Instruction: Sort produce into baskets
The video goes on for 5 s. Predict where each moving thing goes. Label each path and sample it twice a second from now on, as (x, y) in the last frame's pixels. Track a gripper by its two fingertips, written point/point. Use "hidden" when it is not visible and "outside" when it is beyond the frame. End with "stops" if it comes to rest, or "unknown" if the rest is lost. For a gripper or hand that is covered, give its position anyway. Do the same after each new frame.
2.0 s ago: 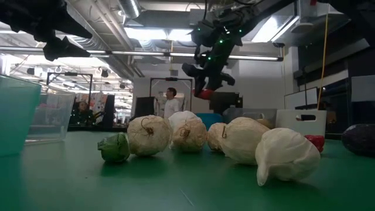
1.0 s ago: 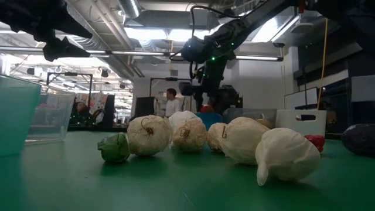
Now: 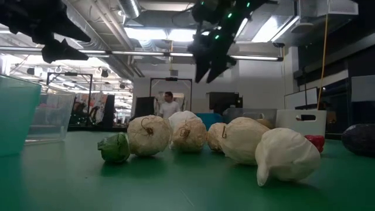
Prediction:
orange carrot: hidden hidden hidden hidden (214, 118) (189, 76) (189, 72) (199, 89) (206, 100) hidden hidden
robot's left gripper: (89, 58)/(90, 41) (86, 62)/(88, 46) (86, 62)/(88, 46) (86, 62)/(88, 45) (86, 62)/(88, 45) stops
robot's right gripper: (197, 75)/(208, 76) (221, 99)/(229, 97) (232, 122)/(239, 119) (238, 133)/(243, 131) (226, 121)/(230, 121) (188, 73)/(194, 77) (186, 67)/(194, 71) (203, 77)/(211, 78) (202, 93)/(211, 95) (199, 95)/(215, 97) (245, 69)/(258, 71)

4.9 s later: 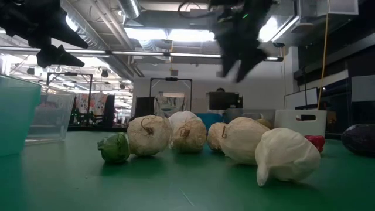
robot's right gripper: (222, 69)/(235, 74) (311, 42)/(337, 48) (310, 71)/(333, 69) (265, 112)/(271, 108) (255, 110)/(257, 114) (243, 119)/(245, 120) (244, 133)/(245, 132) (239, 128)/(240, 128) (202, 87)/(204, 87) (204, 92)/(209, 93) (199, 59)/(201, 66)

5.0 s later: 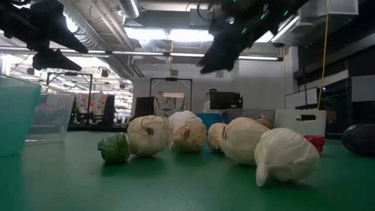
small wrinkled red pepper: (312, 144) (312, 144) (312, 144) (312, 144) (310, 144) (309, 144) (280, 131) (237, 105) (205, 81) (207, 83) hidden
robot's right gripper: (199, 59)/(201, 66) (259, 42)/(255, 55) (304, 88)/(291, 97) (325, 125)/(308, 126) (321, 137)/(306, 135) (316, 136)/(305, 134) (302, 129)/(298, 129) (229, 100)/(230, 100) (201, 66)/(202, 66) (205, 82)/(207, 82) (206, 90)/(208, 90)

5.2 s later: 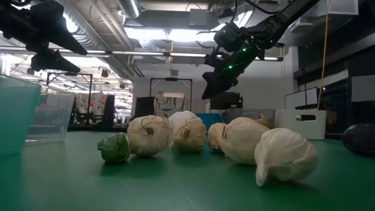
beige garlic bulb: (148, 135) (148, 135) (148, 135) (148, 135) (150, 133) (151, 125) (120, 130) stops
white garlic bulb: (184, 128) (184, 128) (184, 128) (184, 128) (184, 128) (184, 128) (183, 128) (189, 128) (195, 128) (203, 128) (215, 128)
tan garlic bulb: (189, 135) (189, 135) (189, 135) (189, 135) (190, 135) (196, 135) stops
robot's right gripper: (205, 91)/(209, 90) (202, 87)/(208, 87) (172, 24)/(172, 39) (138, 7)/(140, 21) (111, 74)/(117, 82) (161, 128)/(161, 119) (138, 88)/(143, 86) (183, 113)/(179, 111) (185, 97)/(180, 97) (203, 106)/(200, 106) (202, 108)/(201, 106)

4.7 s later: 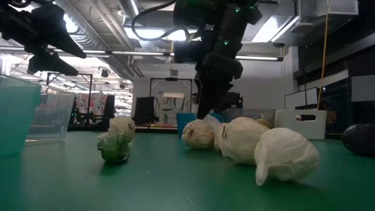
white garlic bulb: (209, 128) (219, 128) (220, 125) (211, 125) (188, 105) (161, 77) hidden hidden hidden hidden hidden
robot's right gripper: (203, 108)/(201, 106) (211, 111)/(209, 109) (222, 123)/(219, 121) (214, 121)/(213, 120) (203, 114)/(203, 114) outside/(121, 1) outside outside outside (80, 41)/(104, 54) (104, 123)/(127, 121)

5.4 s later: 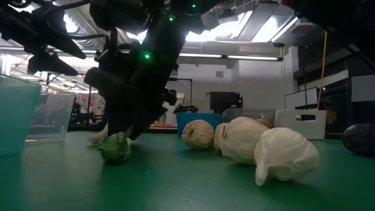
beige garlic bulb: (112, 131) (108, 130) (108, 130) (108, 130) (109, 130) (110, 131) (108, 130) (98, 118) (60, 58) hidden hidden
robot's right gripper: (118, 133)/(138, 129) (137, 133)/(142, 131) (146, 112)/(148, 105) (115, 105)/(114, 95) (105, 120)/(105, 111) (111, 132)/(113, 124) (112, 133)/(117, 126) (114, 131)/(116, 128) (89, 76)/(94, 77) outside outside

